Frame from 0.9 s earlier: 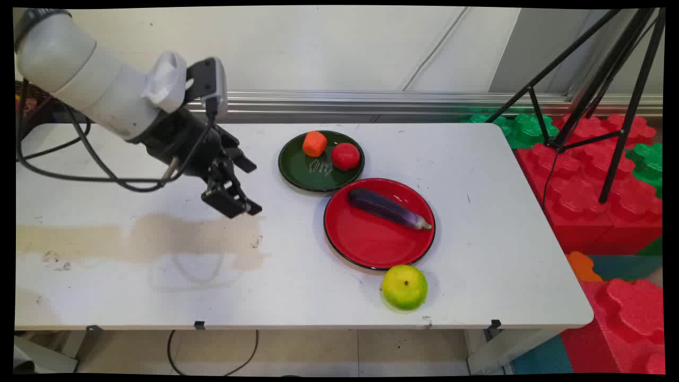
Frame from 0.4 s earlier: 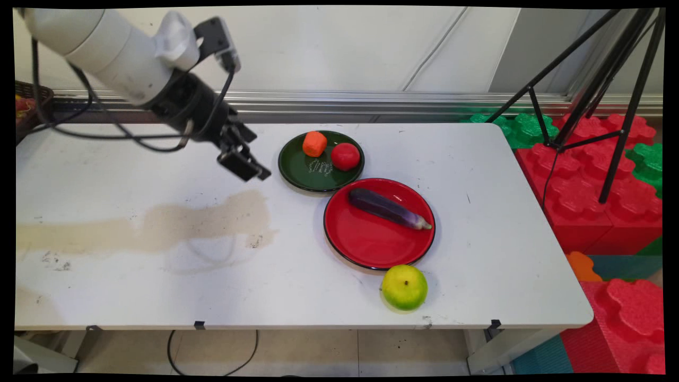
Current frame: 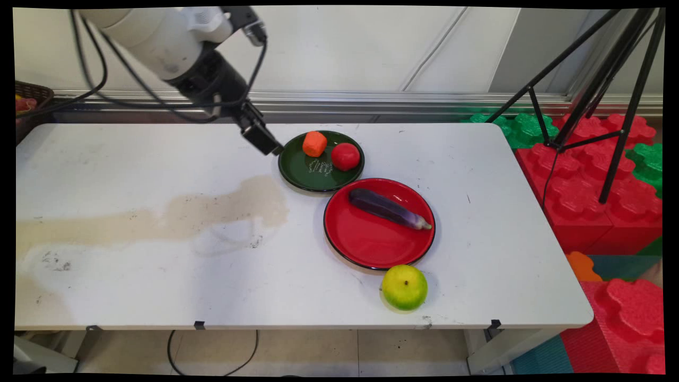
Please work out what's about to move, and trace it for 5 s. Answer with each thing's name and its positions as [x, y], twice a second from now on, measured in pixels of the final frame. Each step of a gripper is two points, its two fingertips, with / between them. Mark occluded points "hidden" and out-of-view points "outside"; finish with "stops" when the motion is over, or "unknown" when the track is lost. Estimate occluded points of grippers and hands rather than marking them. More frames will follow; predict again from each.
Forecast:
orange carrot piece: [314, 144] [314, 144] [314, 144] [314, 144] [314, 144] [315, 144] [315, 138] [314, 126] [313, 114] [324, 109] [341, 123]
black robot gripper: [280, 151]/[264, 121] [300, 139]/[286, 115] [310, 138]/[297, 118] [316, 142]/[303, 124] [321, 146]/[309, 131] [323, 149]/[312, 135] [323, 144]/[312, 131] [323, 132]/[311, 120] [323, 120]/[310, 108] [330, 118]/[321, 105] [341, 137]/[337, 118]

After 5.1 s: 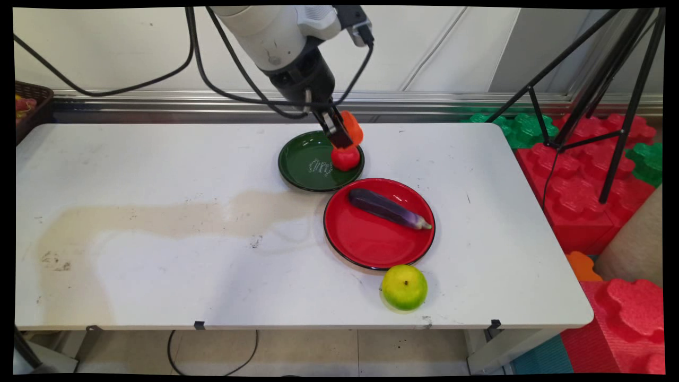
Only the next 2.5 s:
orange carrot piece: [345, 131] [348, 168] [345, 197] [348, 208] [351, 219] [353, 227]
black robot gripper: [344, 145]/[342, 124] [348, 182]/[346, 160] [348, 211]/[343, 190] [352, 222]/[346, 199] [356, 233]/[350, 208] [360, 242]/[353, 215]

